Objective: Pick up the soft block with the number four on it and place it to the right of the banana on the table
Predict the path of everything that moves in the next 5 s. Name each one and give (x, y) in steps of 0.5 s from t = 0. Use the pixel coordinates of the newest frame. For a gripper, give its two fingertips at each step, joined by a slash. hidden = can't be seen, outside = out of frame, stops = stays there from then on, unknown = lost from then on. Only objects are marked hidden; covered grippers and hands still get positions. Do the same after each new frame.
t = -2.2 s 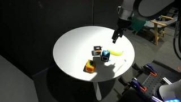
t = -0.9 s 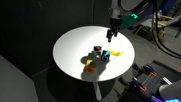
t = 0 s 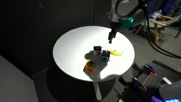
blue number four soft block: (106, 56) (106, 56) (106, 56) (106, 56) (105, 56) (105, 56) (105, 56) (106, 56) (107, 55) (110, 52) (112, 53)
gripper: (114, 38)/(111, 43) (114, 39)/(111, 44) (111, 42)/(107, 47) (110, 47)/(107, 52) (111, 50)/(108, 56) (110, 50)/(108, 56) (110, 51)/(109, 56) (110, 52)/(109, 57) (110, 54)/(110, 56) (113, 51)/(113, 52) (115, 49)/(115, 50)

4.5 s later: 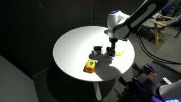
blue number four soft block: (111, 52) (112, 53) (113, 52) (114, 52) (117, 49) (121, 46) (123, 47) (125, 48) stops
gripper: (114, 50)/(114, 51) (115, 49)/(115, 50) (115, 48)/(116, 49) (115, 47)/(117, 48) (119, 45)/(120, 46) (123, 43)/(124, 43) (126, 43)/(127, 44) (128, 44)/(129, 45) (128, 45)/(130, 47) (126, 43)/(131, 47) (125, 42)/(129, 47)

